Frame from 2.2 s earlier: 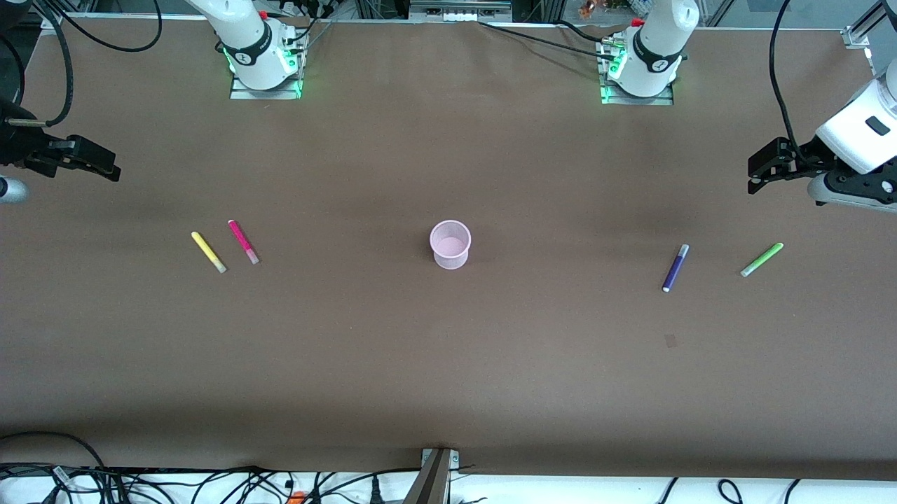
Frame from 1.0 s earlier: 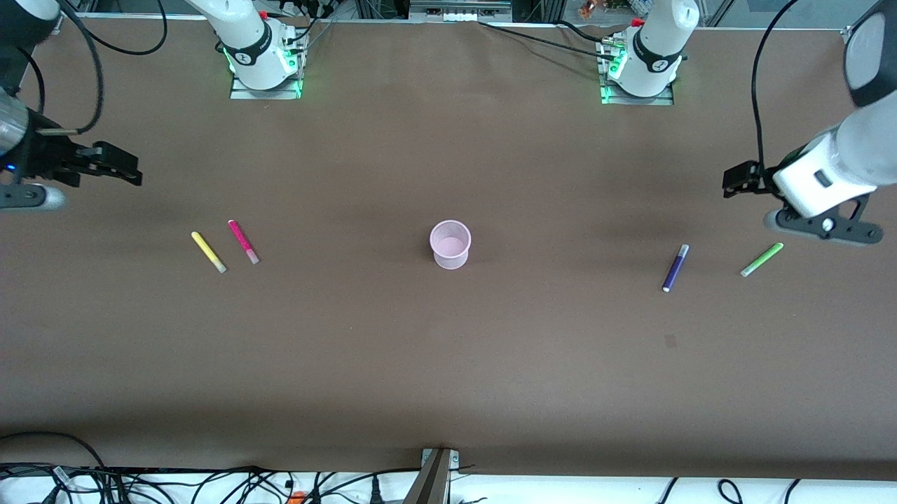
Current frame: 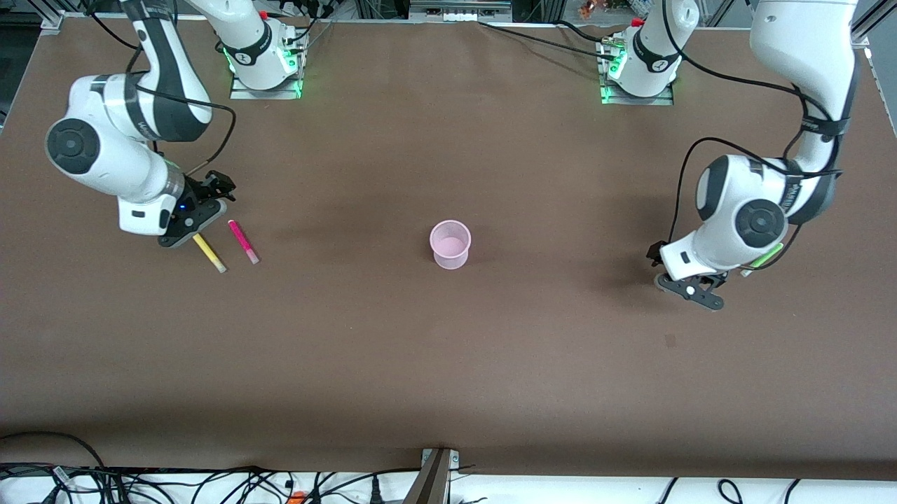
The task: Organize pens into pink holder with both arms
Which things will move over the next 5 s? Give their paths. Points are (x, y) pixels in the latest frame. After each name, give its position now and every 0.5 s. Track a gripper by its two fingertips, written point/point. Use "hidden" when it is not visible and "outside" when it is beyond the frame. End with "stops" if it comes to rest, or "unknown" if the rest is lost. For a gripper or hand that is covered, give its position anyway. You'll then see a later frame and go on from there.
pink pen: (244, 241) (244, 241) (244, 241) (244, 241) (244, 241) (244, 241) (243, 242) (241, 243) (238, 242) (239, 239) (275, 227)
purple pen: hidden hidden hidden hidden hidden (615, 227) (527, 216) (456, 215) (449, 221) (443, 228) (445, 234)
robot's left gripper: (655, 262)/(693, 279) (650, 268)/(684, 287) (660, 276)/(675, 284) (667, 283)/(674, 287) (680, 271)/(687, 275) (601, 242)/(607, 247) (509, 222)/(513, 229) (436, 206)/(437, 214) (423, 212)/(421, 220) (426, 226)/(424, 233) (430, 218)/(425, 237)
robot's right gripper: (195, 224)/(229, 200) (216, 228)/(239, 211) (219, 238)/(241, 222) (221, 236)/(242, 222) (221, 238)/(241, 224) (227, 236)/(244, 226) (229, 237)/(240, 231) (231, 237)/(237, 233) (228, 237)/(234, 233) (223, 233)/(229, 229) (208, 226)/(215, 220)

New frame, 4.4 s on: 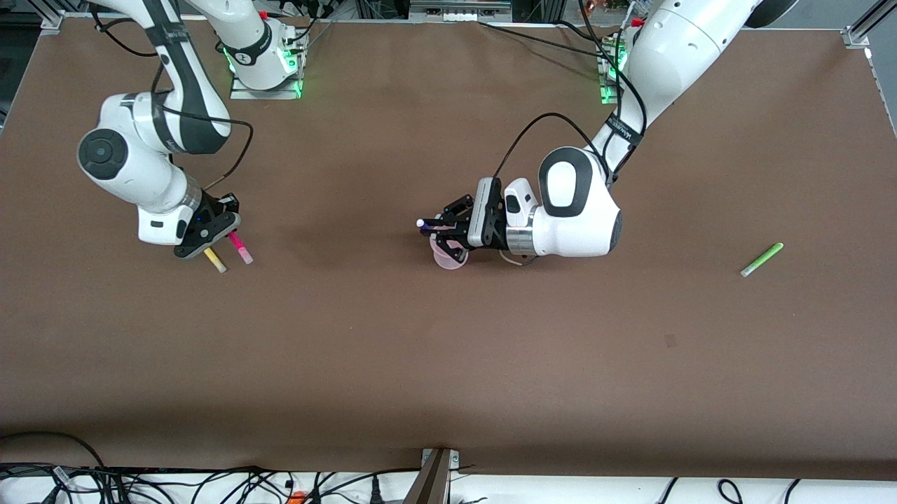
pink pen: (235, 241) (271, 228) (306, 216) (347, 205) (403, 208) (429, 218) (430, 225) (430, 225) (435, 222) stops
purple pen: (443, 227) (444, 233) (446, 240) stops
robot's left gripper: (425, 224)/(424, 232) (429, 221)/(425, 237) (440, 203)/(432, 245) (498, 203)/(497, 247) (606, 223)/(617, 265) (684, 188)/(718, 223) (711, 199)/(762, 217) (750, 211)/(808, 215) (753, 199)/(810, 198) (745, 192)/(802, 192) (747, 192)/(804, 192)
robot's right gripper: (225, 234)/(231, 230) (207, 226)/(214, 221) (250, 215)/(256, 209) (328, 198)/(334, 192) (394, 206)/(398, 201) (414, 216)/(415, 212) (413, 225)/(413, 220) (412, 226)/(412, 221) (419, 222)/(419, 217) stops

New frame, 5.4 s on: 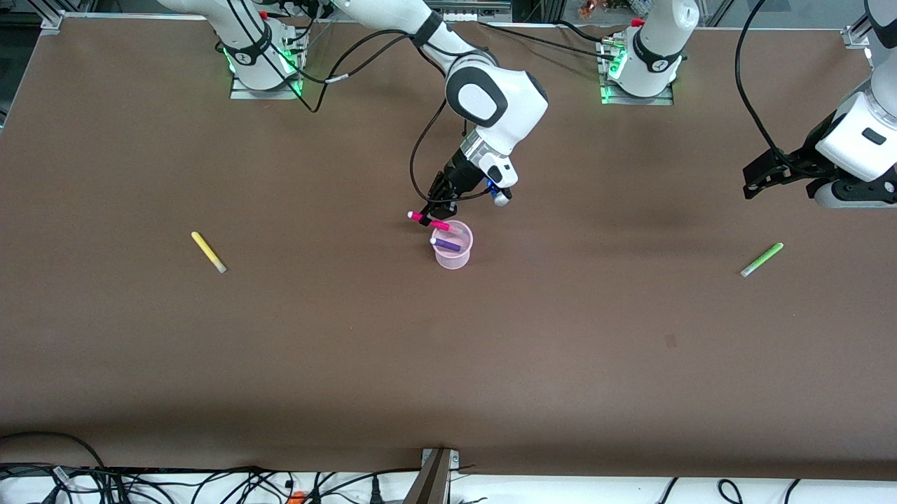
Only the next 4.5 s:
pink pen: (439, 224) (440, 226) (447, 242) stops
robot's right gripper: (422, 225)/(421, 220) (426, 227)/(425, 221) (432, 232)/(430, 210) (372, 248)/(391, 216) (189, 259)/(237, 227) (117, 237)/(169, 223) (116, 205)/(166, 203) (112, 199)/(163, 198) (101, 197)/(153, 196) (97, 193)/(150, 194)

